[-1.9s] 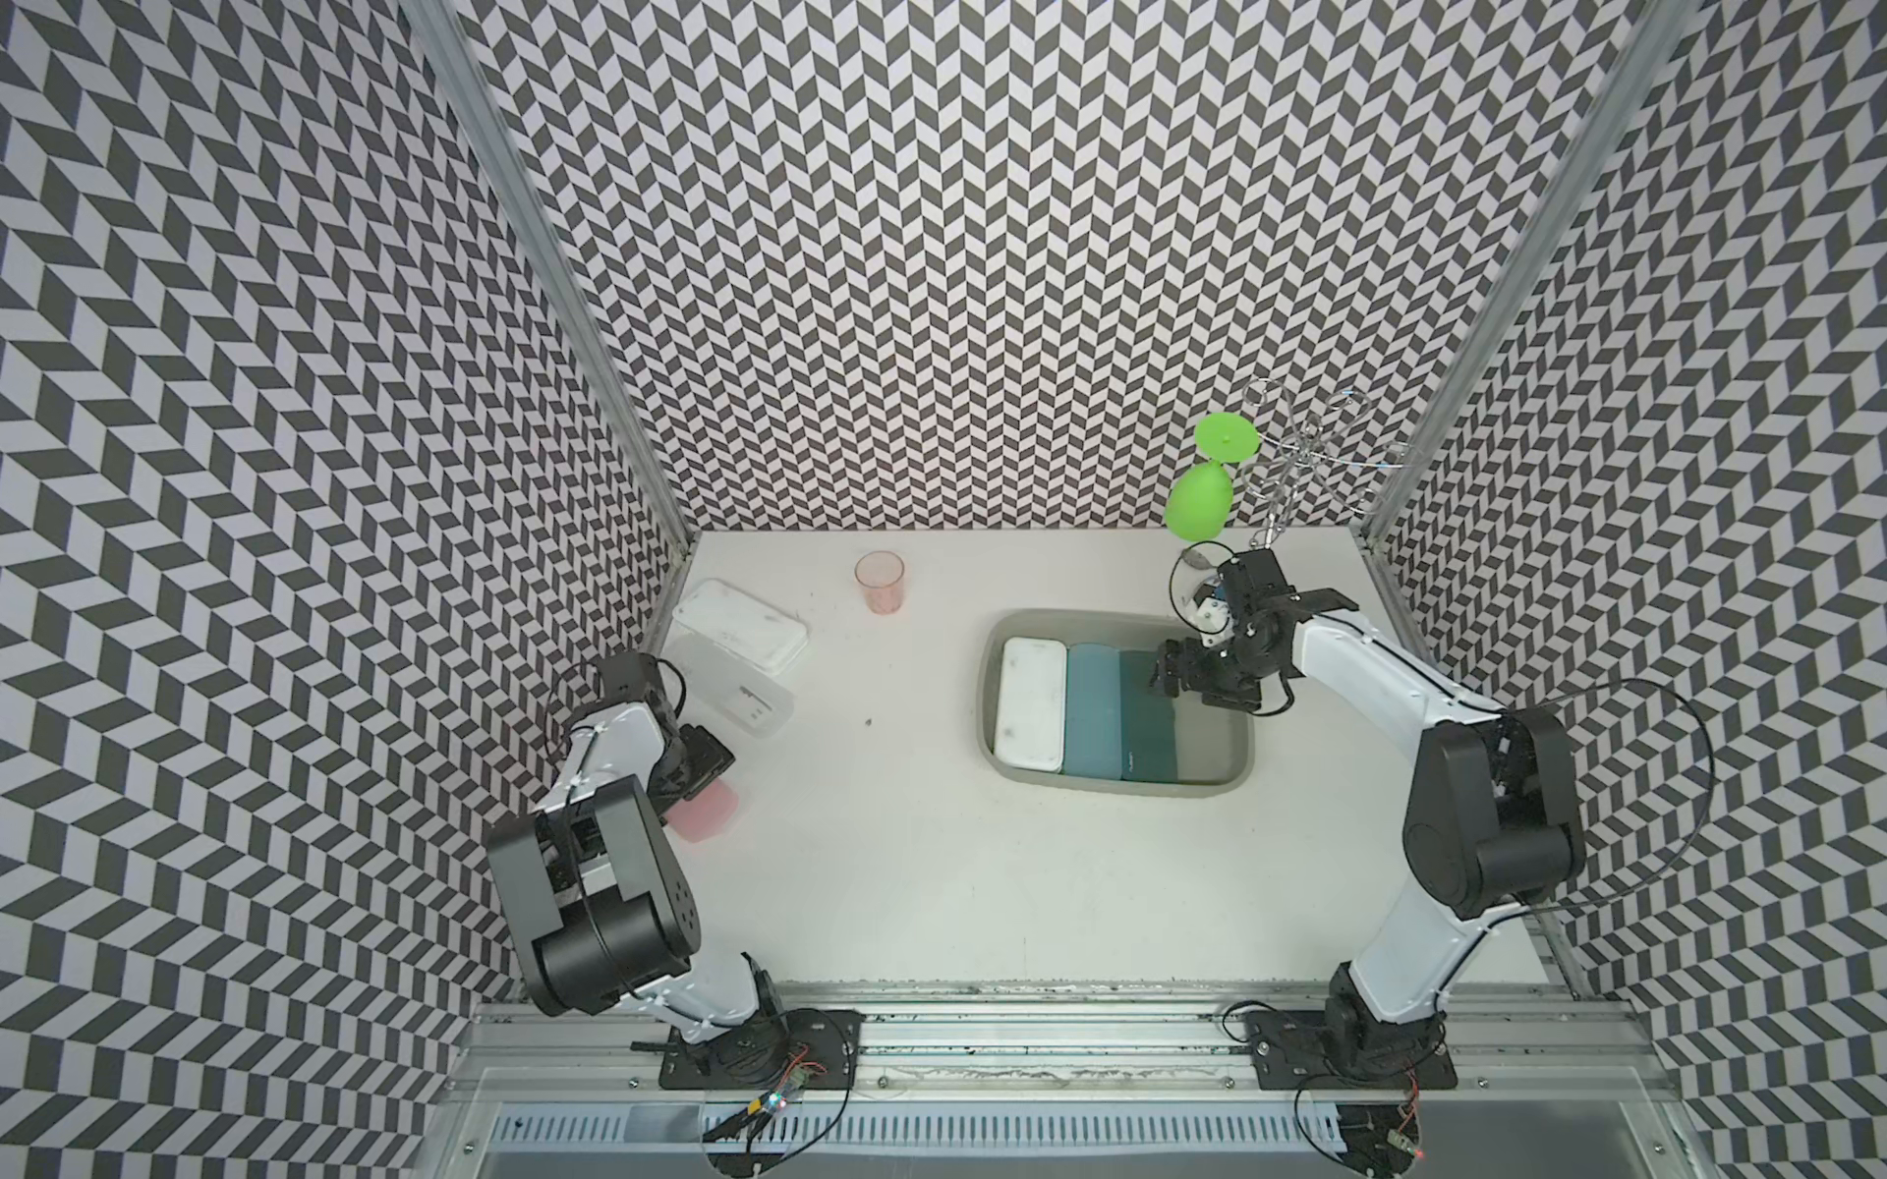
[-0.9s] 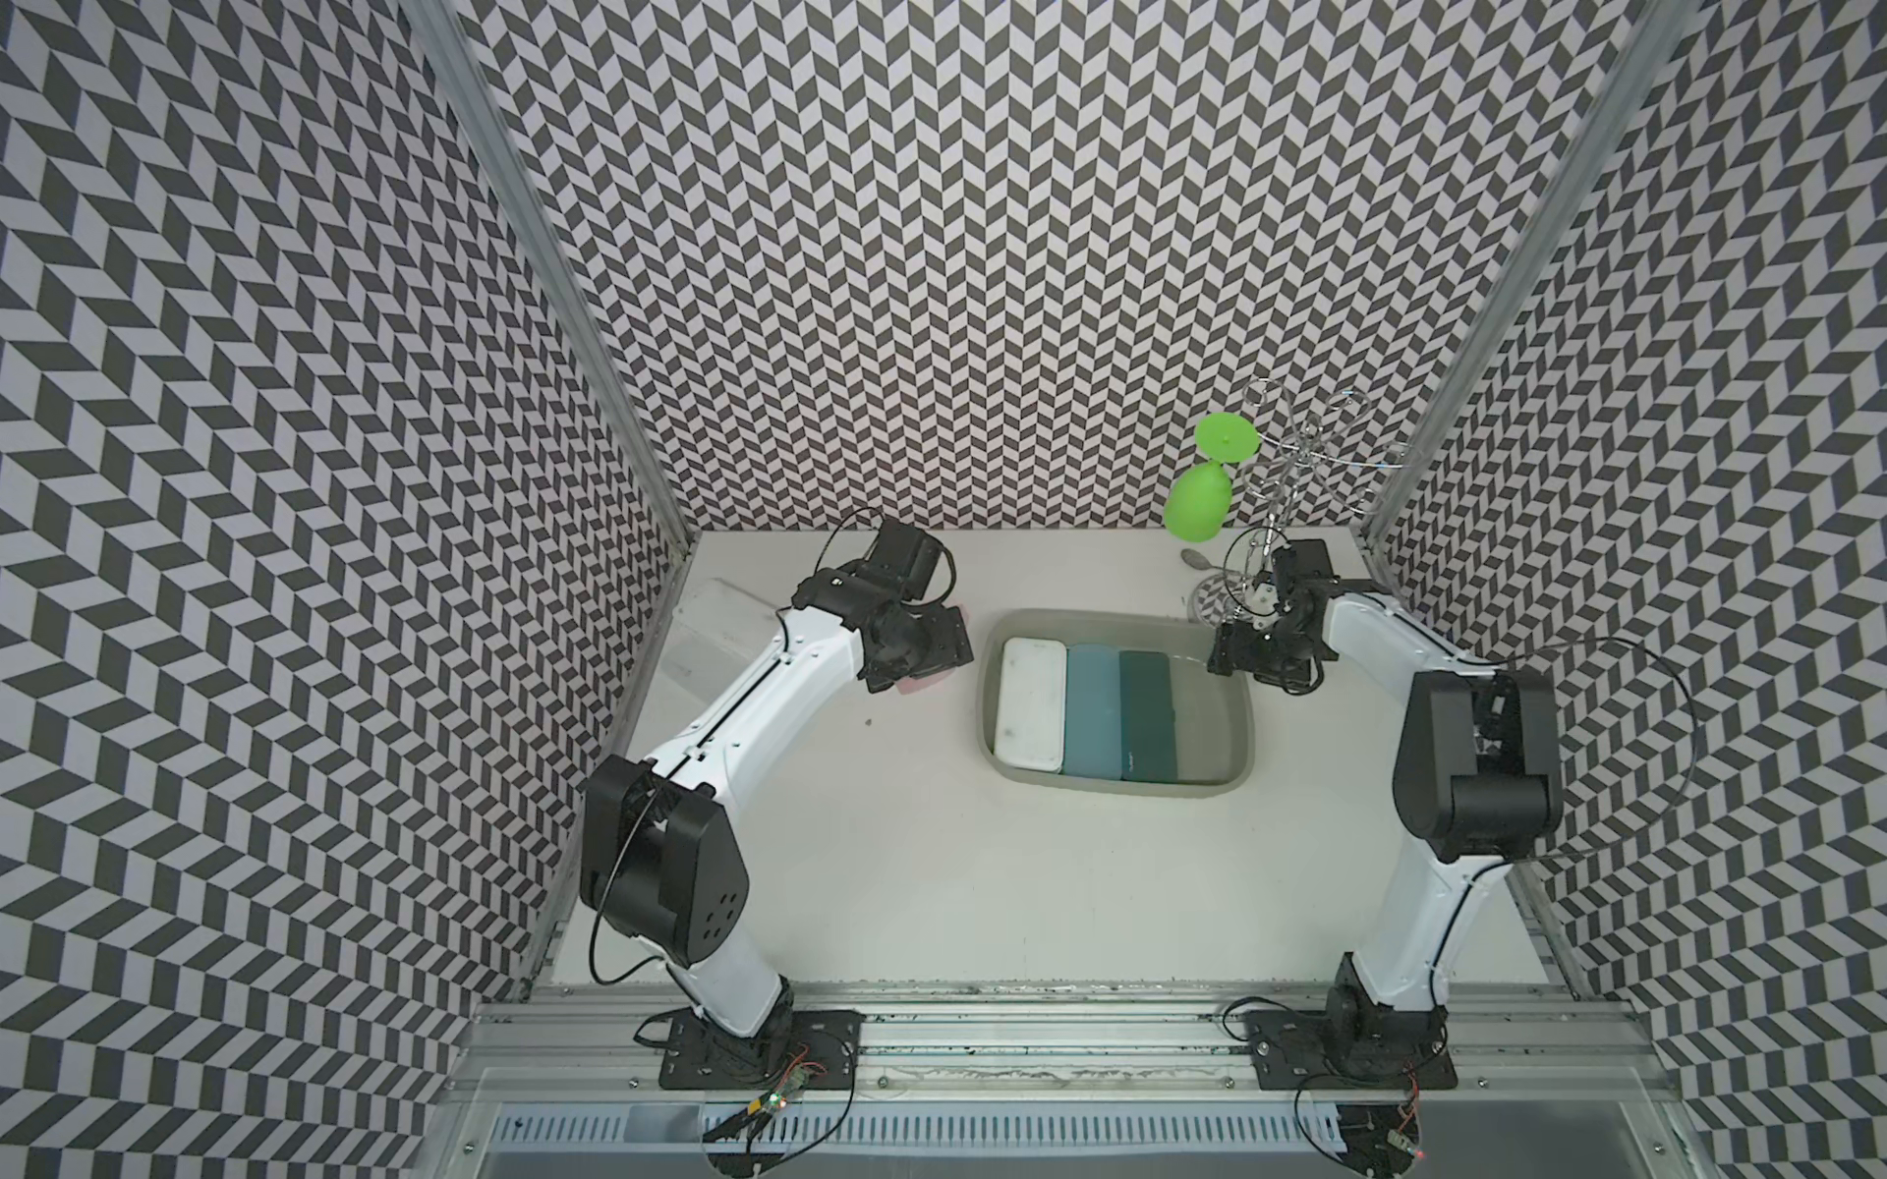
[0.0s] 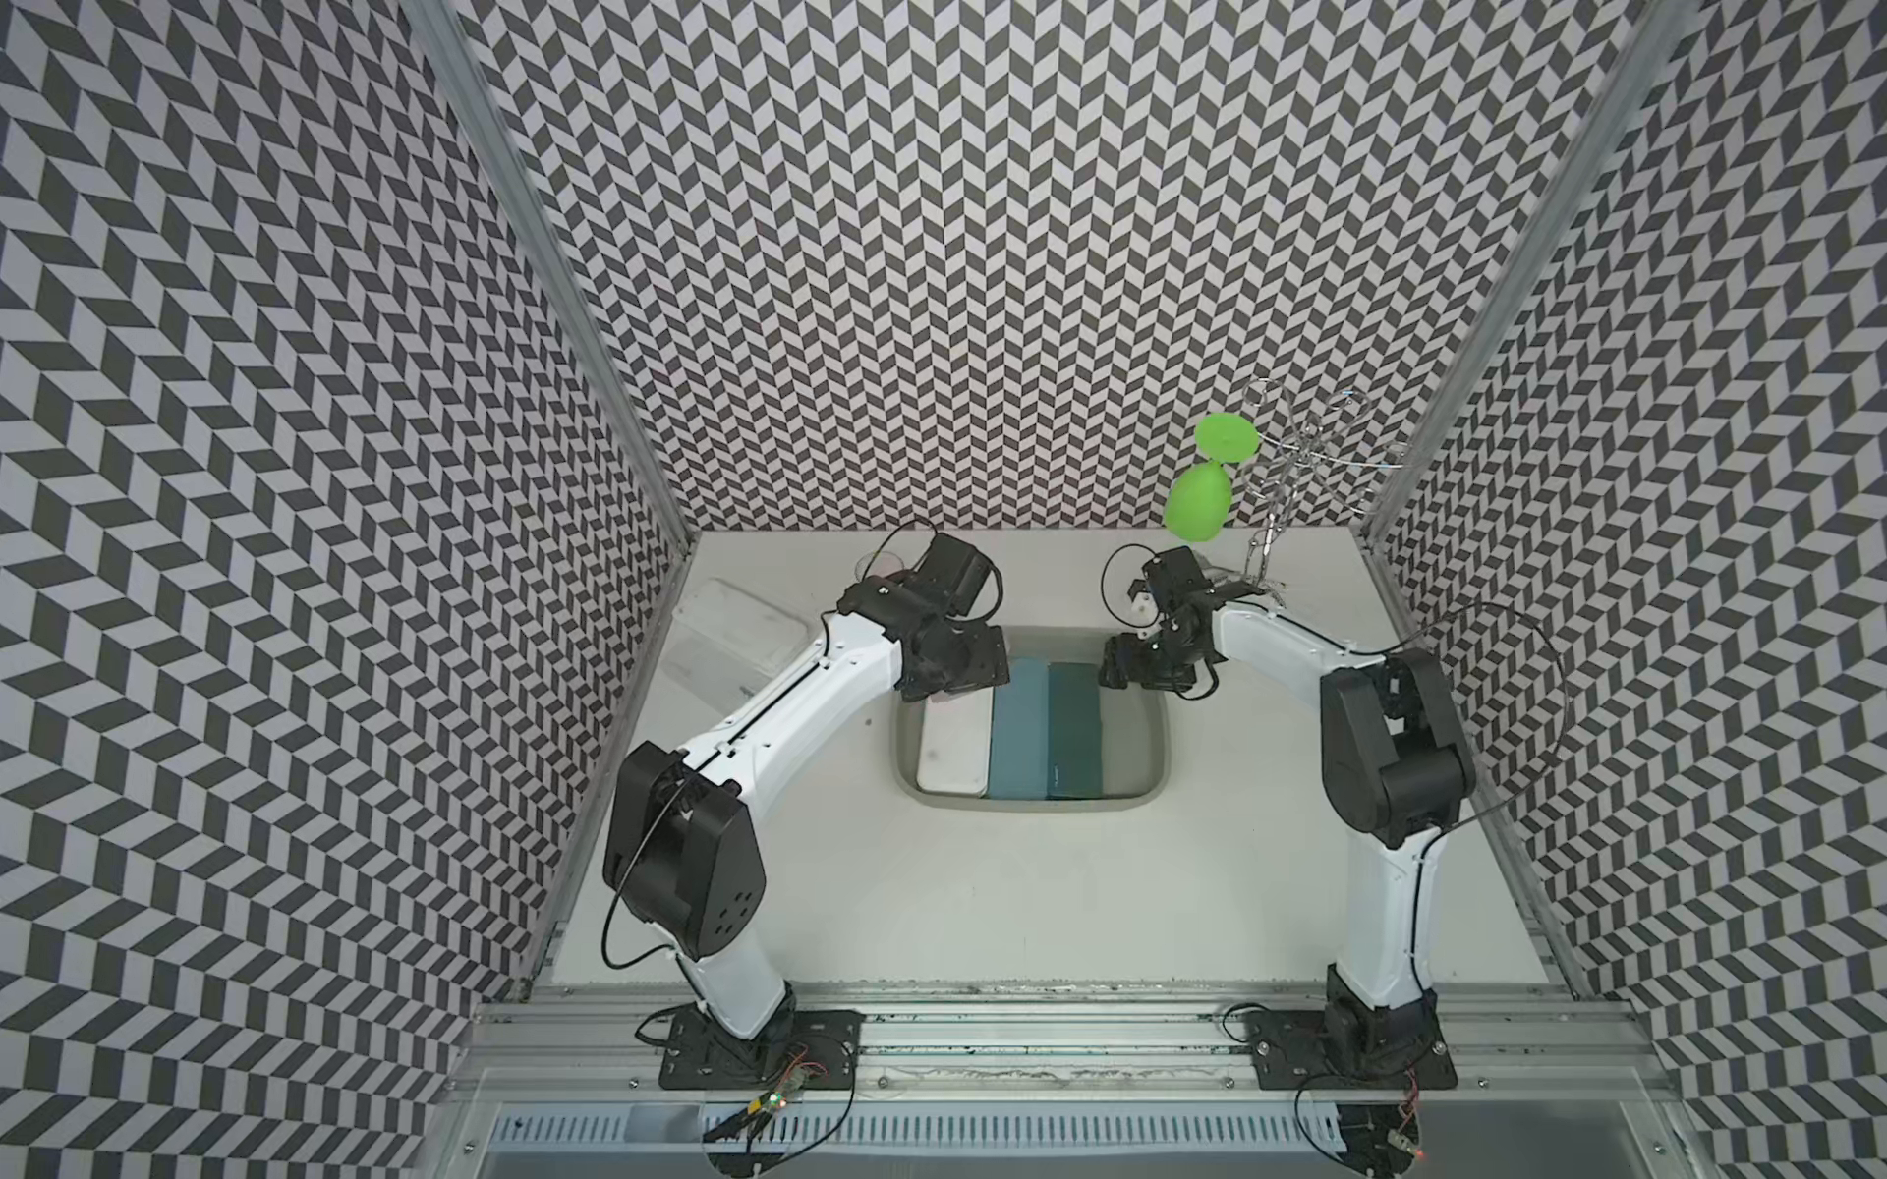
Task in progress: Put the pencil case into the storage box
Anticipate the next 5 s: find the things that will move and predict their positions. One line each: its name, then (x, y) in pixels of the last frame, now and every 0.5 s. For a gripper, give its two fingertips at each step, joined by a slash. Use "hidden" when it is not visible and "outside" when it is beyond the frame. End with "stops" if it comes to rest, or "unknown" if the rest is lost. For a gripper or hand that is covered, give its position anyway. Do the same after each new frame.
pink pencil case: (949, 640) (988, 648) hidden (1117, 728) (1117, 728) (1117, 728) (1117, 728) (1120, 728) (1118, 728) (1104, 730) (1086, 731)
opaque white pencil case: (955, 725) (952, 725) (952, 725) (952, 725) (952, 725) (952, 725) (952, 725) (957, 723) (958, 722) (938, 726) (917, 730)
robot's left gripper: (941, 682)/(1000, 670) (988, 696)/(1047, 690) (1069, 714)/(1130, 713) (1074, 746)/(1151, 750) (971, 674)/(1028, 667) (1008, 713)/(1063, 713) (1056, 709)/(1084, 711) (1078, 716)/(1090, 717) (1059, 727)/(1070, 727) (1020, 732)/(1030, 732) (980, 738)/(990, 738)
robot's right gripper: (1102, 680)/(1144, 682) (1130, 663)/(1174, 672) (1164, 680)/(1209, 691) (1172, 699)/(1217, 710) (1169, 688)/(1214, 699) (1159, 676)/(1203, 685) (1151, 684)/(1182, 689) (1149, 693)/(1180, 698) stops

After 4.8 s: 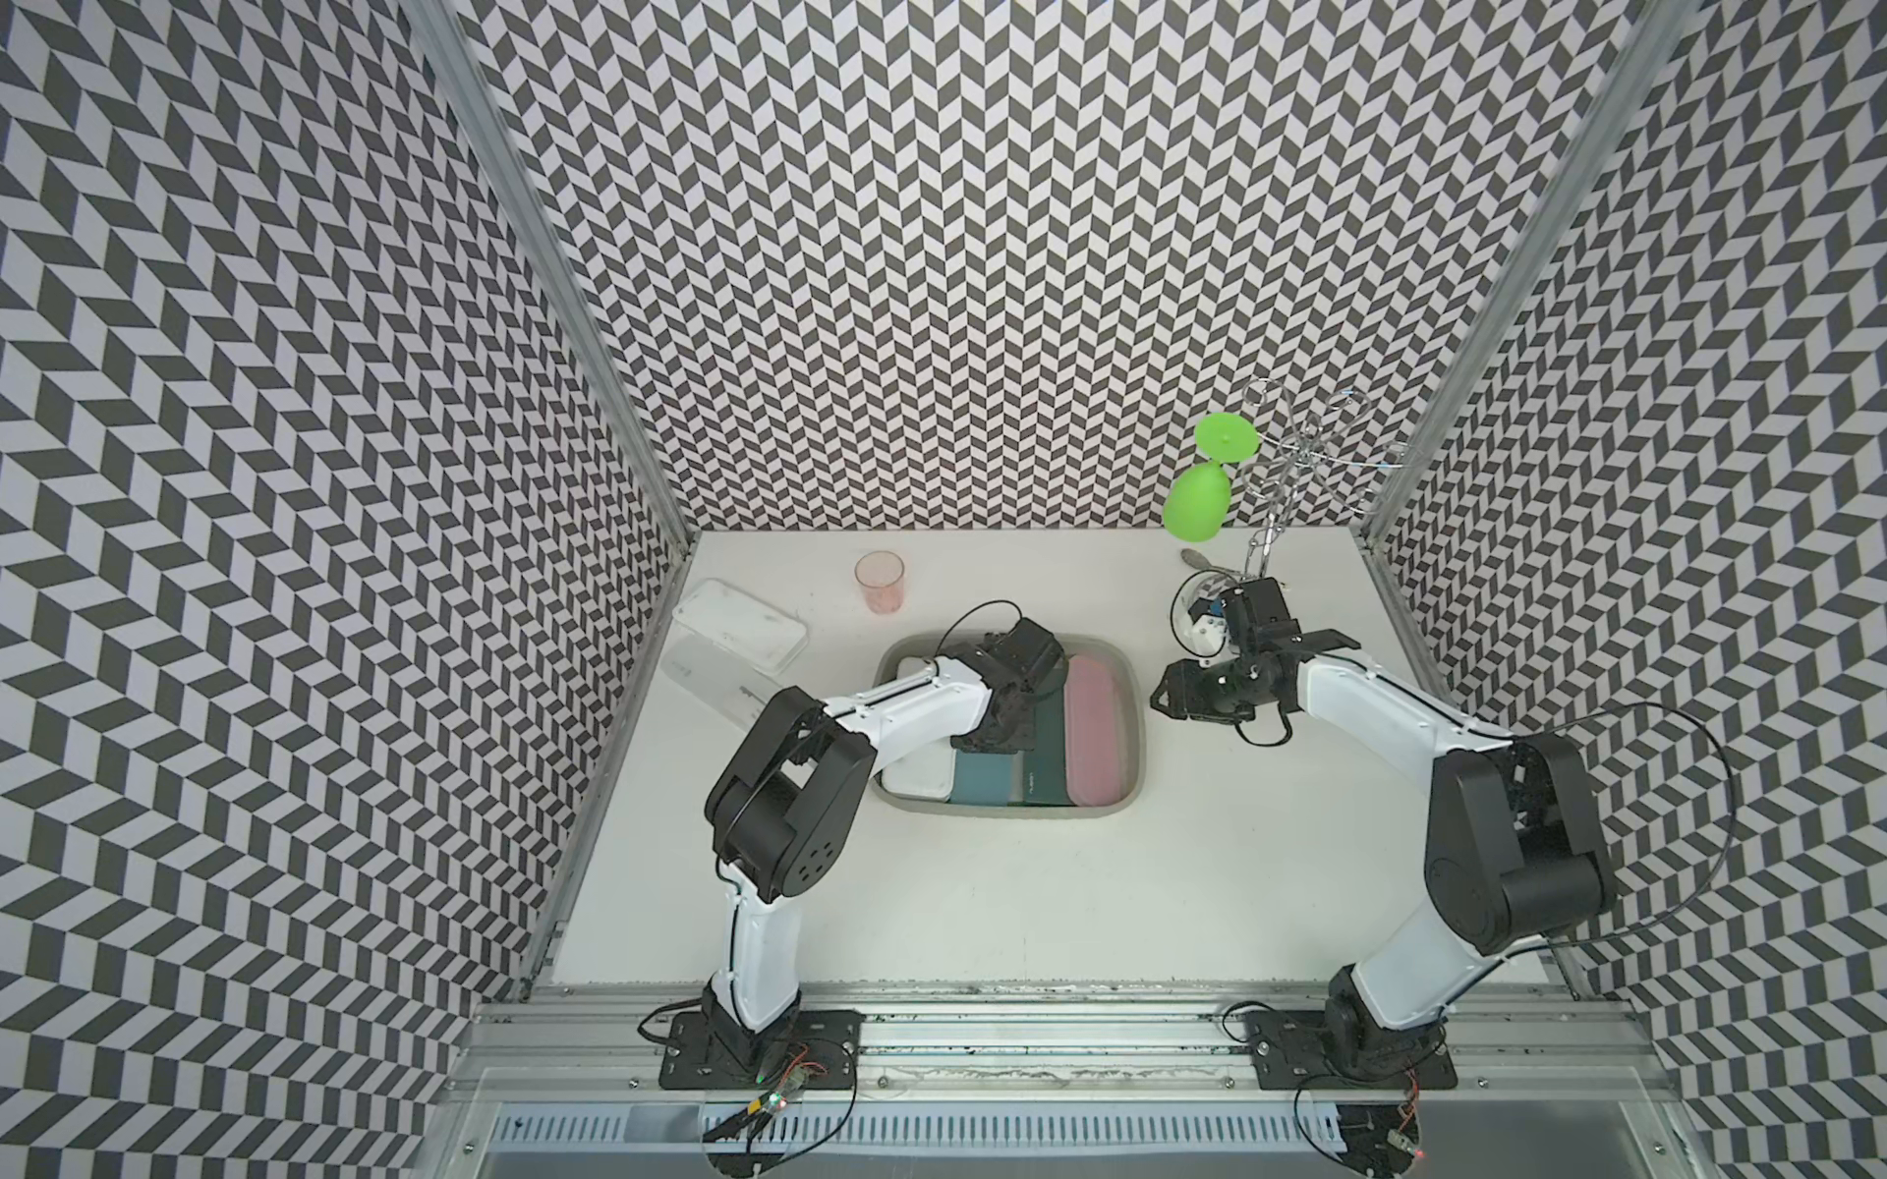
pink pencil case: (1094, 731) (1083, 732) (1084, 733) (1090, 734) (1089, 734) (1090, 734) (1091, 734) (1091, 734) (1053, 693) (988, 706) (996, 721)
robot's left gripper: (988, 739)/(999, 740) (1007, 716)/(1019, 717) (1030, 728)/(1040, 728) (1040, 726)/(1062, 728) (1015, 707)/(1058, 706) (1033, 724)/(1081, 722) (1055, 734)/(1097, 731) (1071, 735)/(1088, 734) (1038, 689)/(1054, 687) (971, 707)/(986, 704) (967, 718)/(996, 714)
robot's right gripper: (1151, 703)/(1182, 707) (1151, 704)/(1182, 708) (1142, 708)/(1172, 711) (1118, 716)/(1148, 717) (1114, 713)/(1144, 715) (1113, 715)/(1143, 717) (1114, 721)/(1144, 724) (1116, 721)/(1145, 724) (1141, 688)/(1171, 693) stops

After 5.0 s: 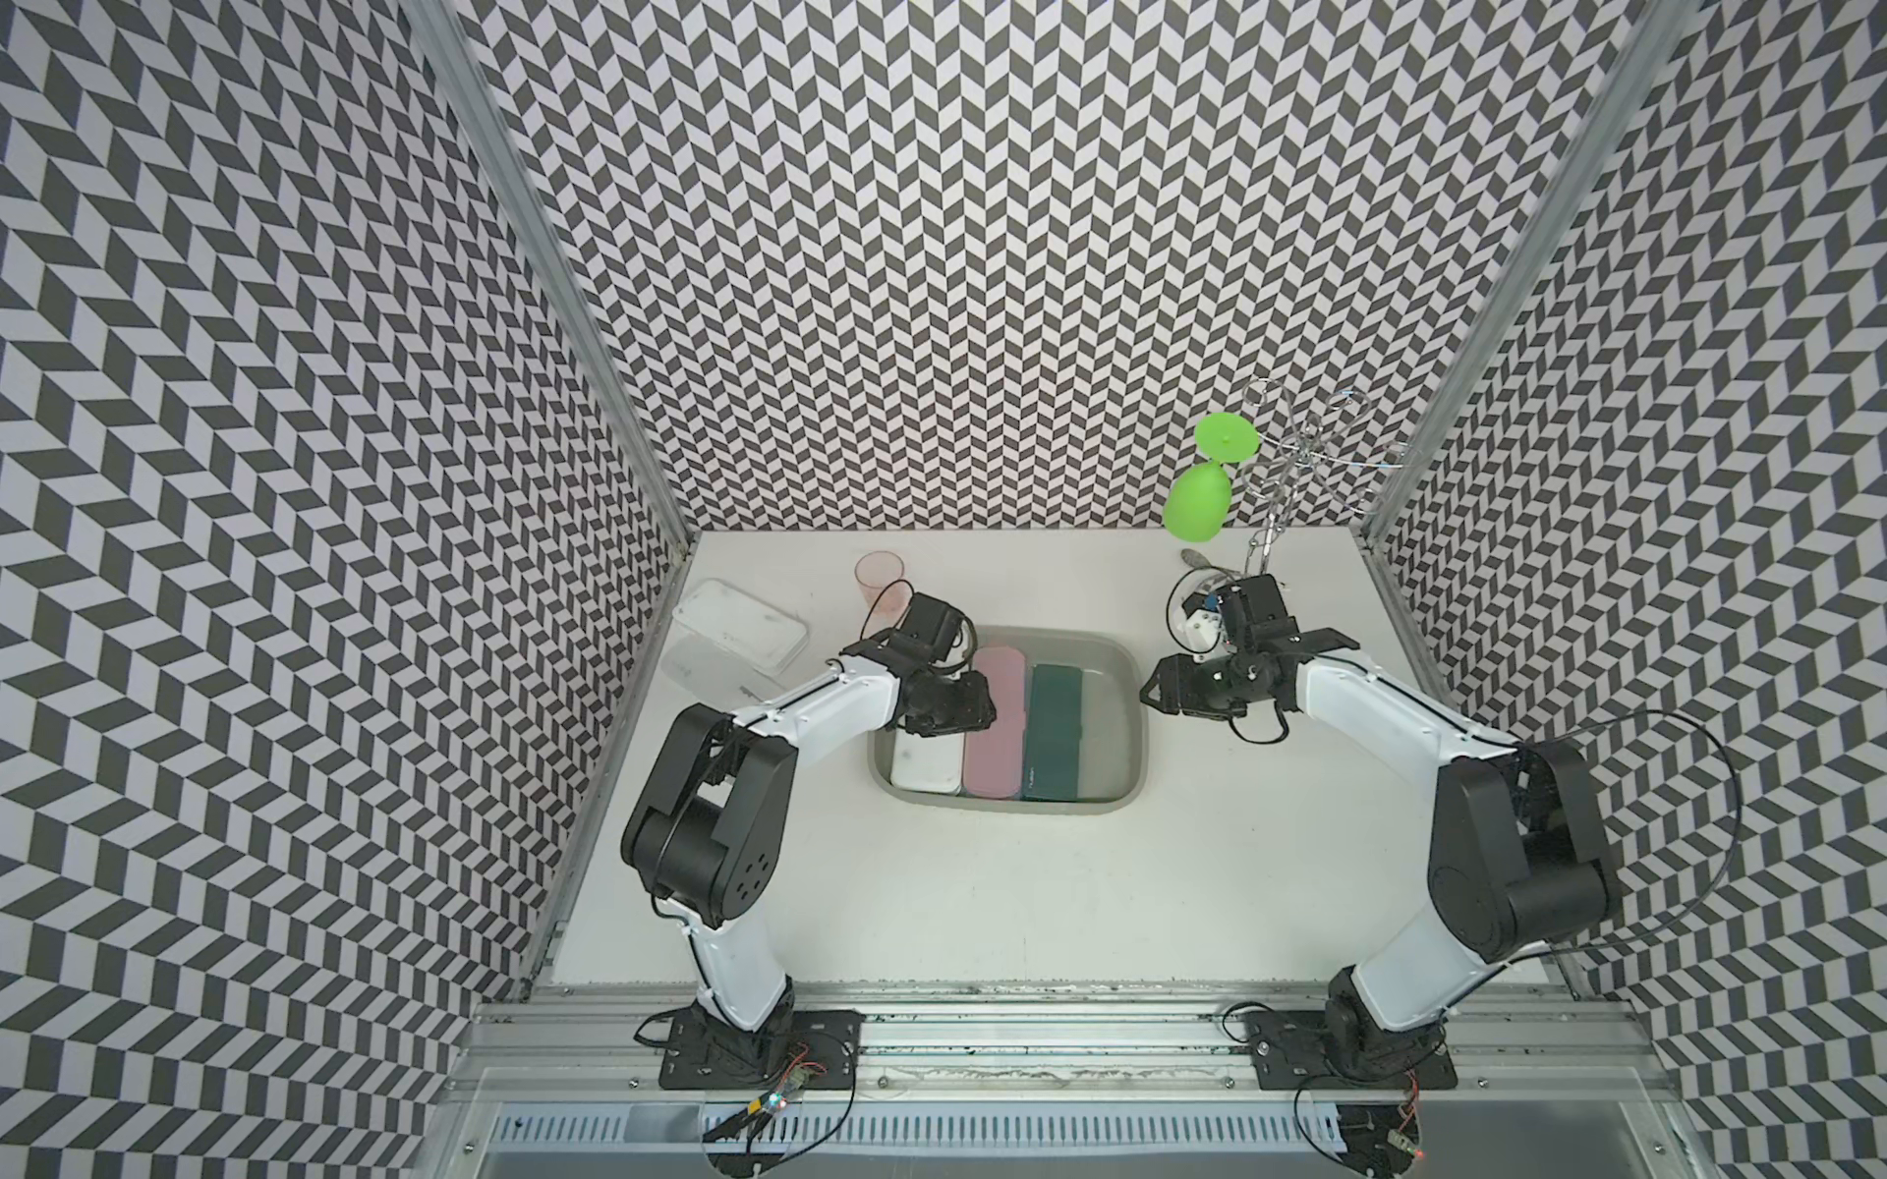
clear pencil case with label: (728, 684) (728, 684) (728, 684) (728, 685) (724, 691) (722, 699) (743, 696) (894, 645) (1016, 658) (1061, 705) (1058, 707)
robot's left gripper: (964, 720)/(997, 715) (920, 680)/(973, 673) (734, 654)/(798, 616) (720, 701)/(773, 657) (707, 715)/(759, 670) (711, 722)/(753, 690) (734, 718)/(780, 689) (868, 618)/(922, 603) (1046, 688)/(1103, 692) (1037, 709)/(1092, 714) (1036, 710)/(1091, 716)
robot's right gripper: (1140, 697)/(1171, 701) (1117, 706)/(1156, 707) (1128, 730)/(1169, 729) (1129, 729)/(1169, 727) (1127, 724)/(1167, 722) (1127, 724)/(1167, 722) (1126, 719)/(1167, 719) (1149, 697)/(1190, 702) (1179, 711)/(1220, 718) stops

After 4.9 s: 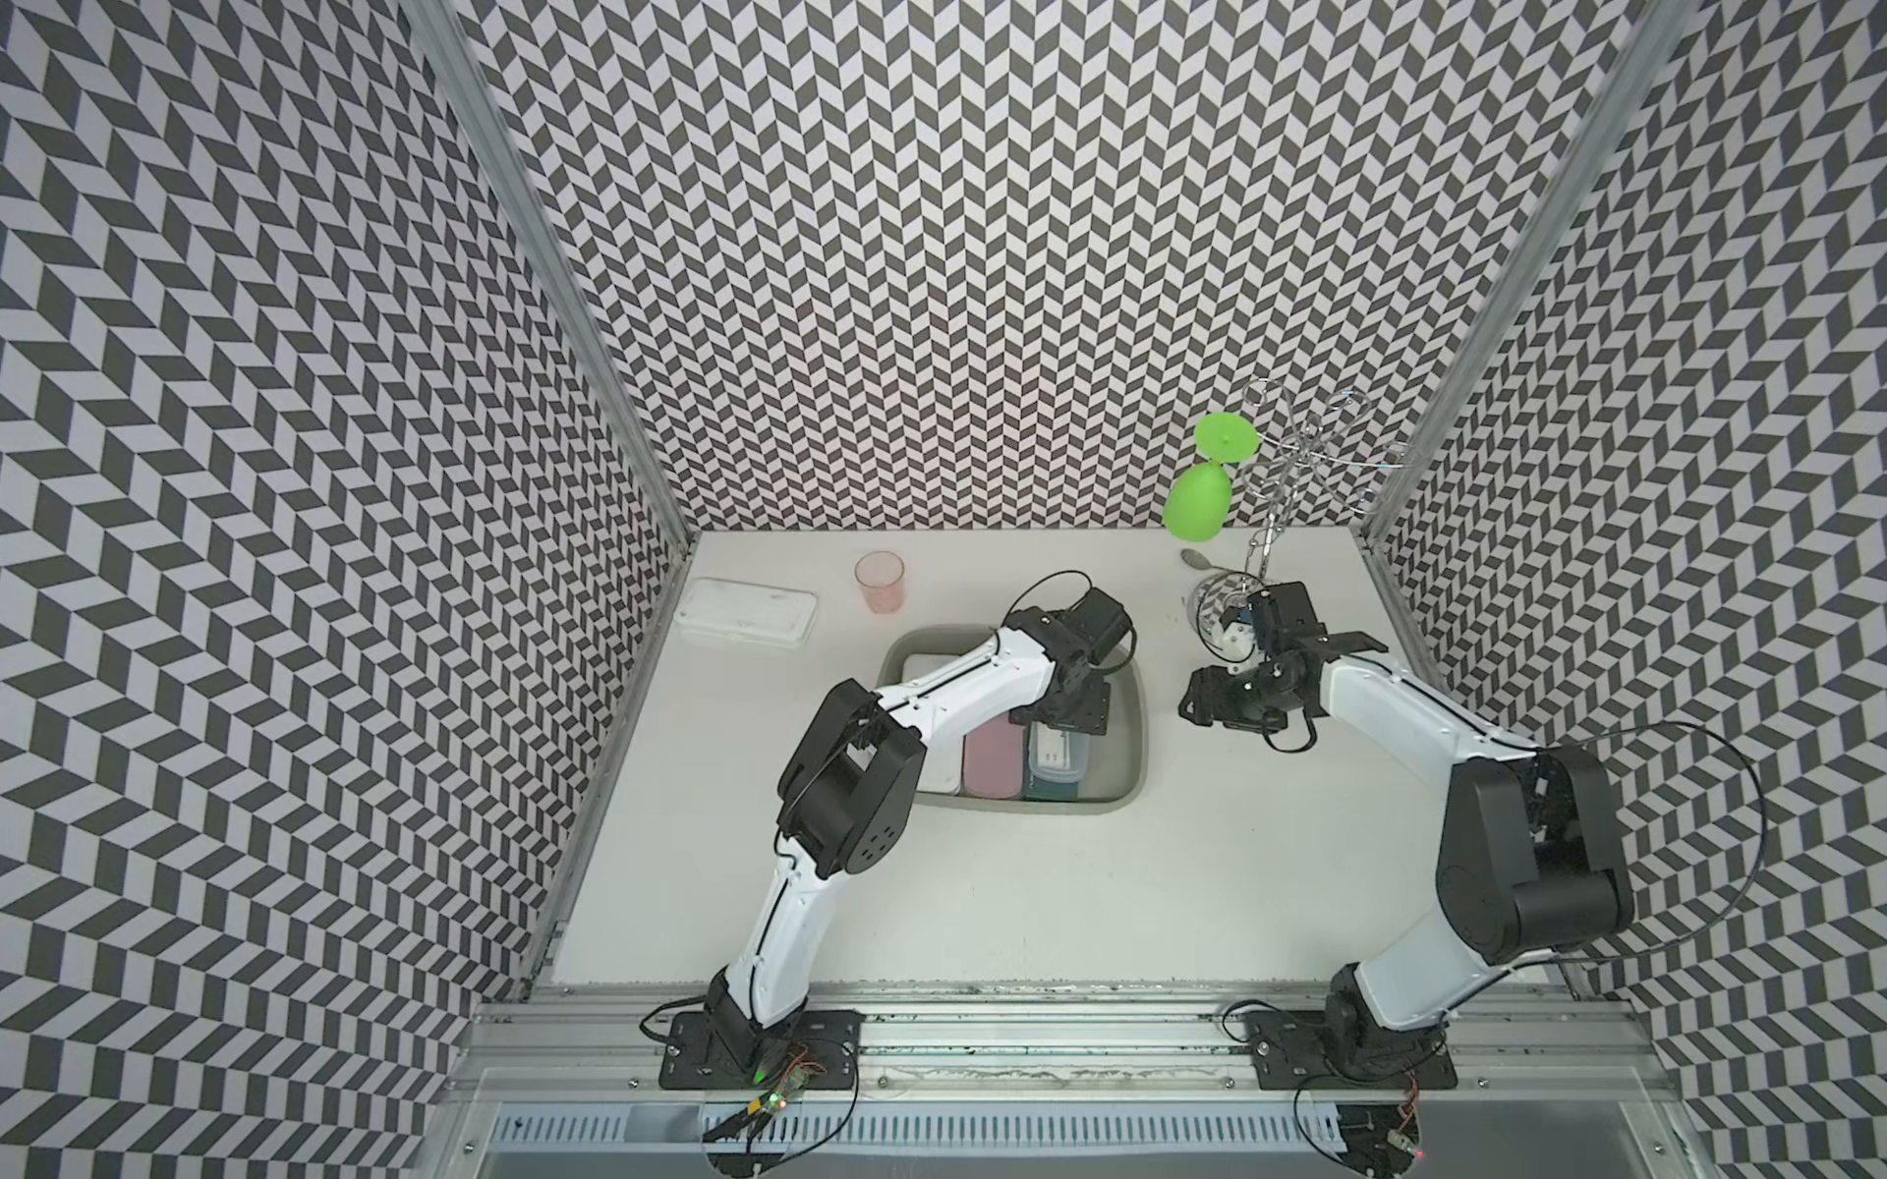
frosted white pencil case: (749, 610) (749, 610) (749, 610) (749, 610) (749, 610) (749, 610) (749, 610) (749, 610) (749, 610) (749, 610) (724, 696)
robot's left gripper: (1037, 714)/(1091, 721) (1020, 709)/(1089, 718) (1020, 670)/(1093, 676) (898, 627)/(971, 612) (890, 641)/(962, 629) (870, 667)/(942, 655) (869, 674)/(941, 663) (770, 646)/(831, 610) (778, 582)/(821, 536) (749, 578)/(779, 528) (757, 630)/(795, 583)
robot's right gripper: (1181, 711)/(1222, 717) (1179, 704)/(1219, 710) (1178, 700)/(1219, 705) (1166, 698)/(1206, 703) (1085, 582)/(1107, 584) (1051, 624)/(1073, 625) (1057, 629)/(1080, 630) (1083, 643)/(1128, 643) (1103, 705)/(1152, 707) stops

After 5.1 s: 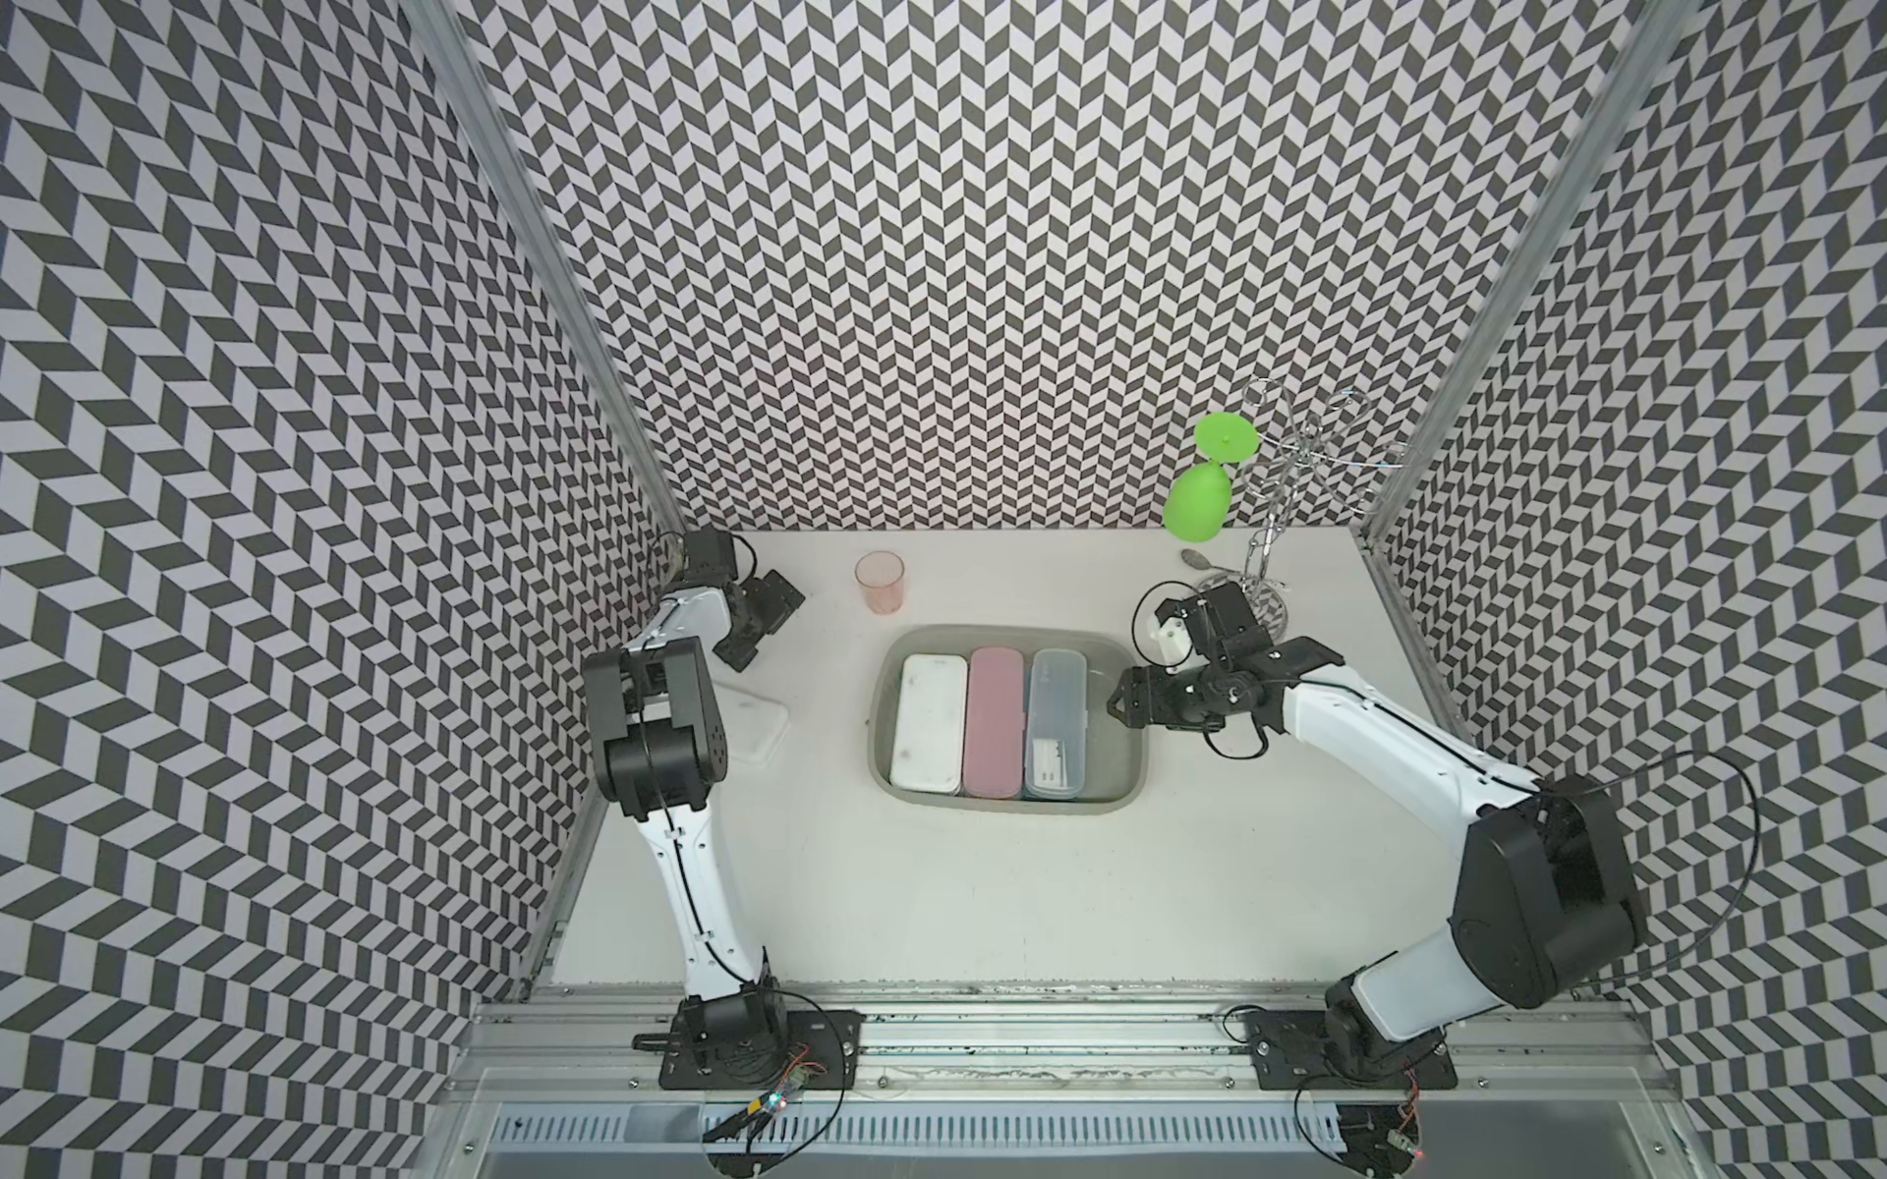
frosted white pencil case: (719, 713) (708, 758) (713, 763) (716, 766) (708, 770) stops
robot's left gripper: (757, 647)/(797, 600) (732, 634)/(775, 580) (712, 749)/(753, 684) (716, 782)/(751, 715) (701, 789)/(737, 723) (676, 765)/(726, 708) (688, 760)/(750, 717) (683, 774)/(747, 735) (676, 784)/(741, 742) (661, 752)/(726, 705) (662, 818)/(725, 768)

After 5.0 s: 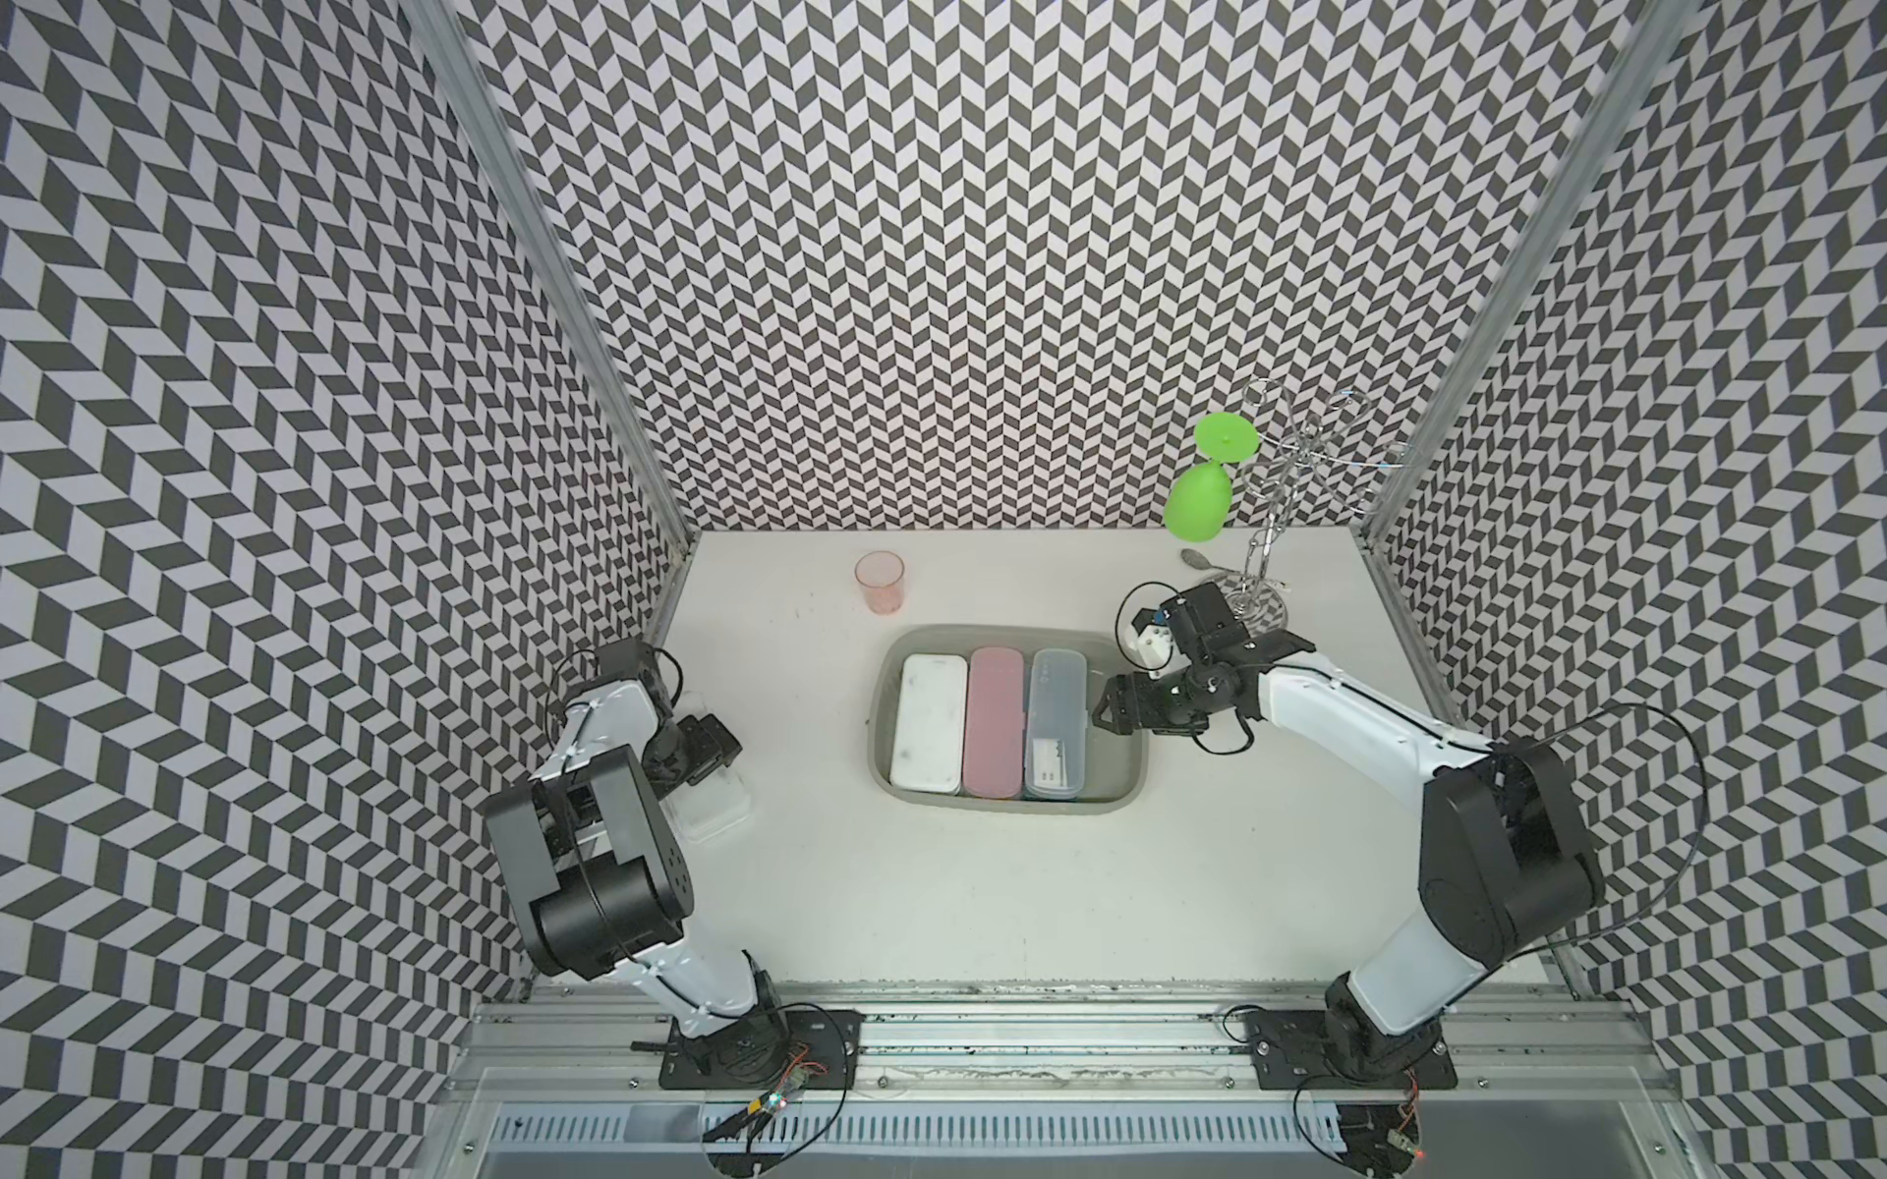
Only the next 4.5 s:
frosted white pencil case: (696, 778) (699, 760) (705, 735) (778, 671) (923, 670) (938, 686) (937, 697) stops
robot's left gripper: (662, 816)/(726, 766) (680, 801)/(745, 760) (672, 774)/(735, 735) (769, 700)/(832, 668) (907, 704)/(972, 690) (916, 716)/(983, 705) (906, 713)/(975, 705) (896, 725)/(966, 717) (884, 693)/(956, 683) (759, 635)/(826, 598)
robot's right gripper: (1094, 721)/(1140, 722) (1093, 721)/(1139, 723) (1094, 725)/(1140, 728) (1093, 724)/(1139, 727) (1115, 734)/(1161, 740) (1119, 738)/(1165, 744) (1118, 737)/(1163, 743) (1116, 734)/(1161, 740) (1116, 733)/(1161, 739) (1199, 665)/(1260, 679)

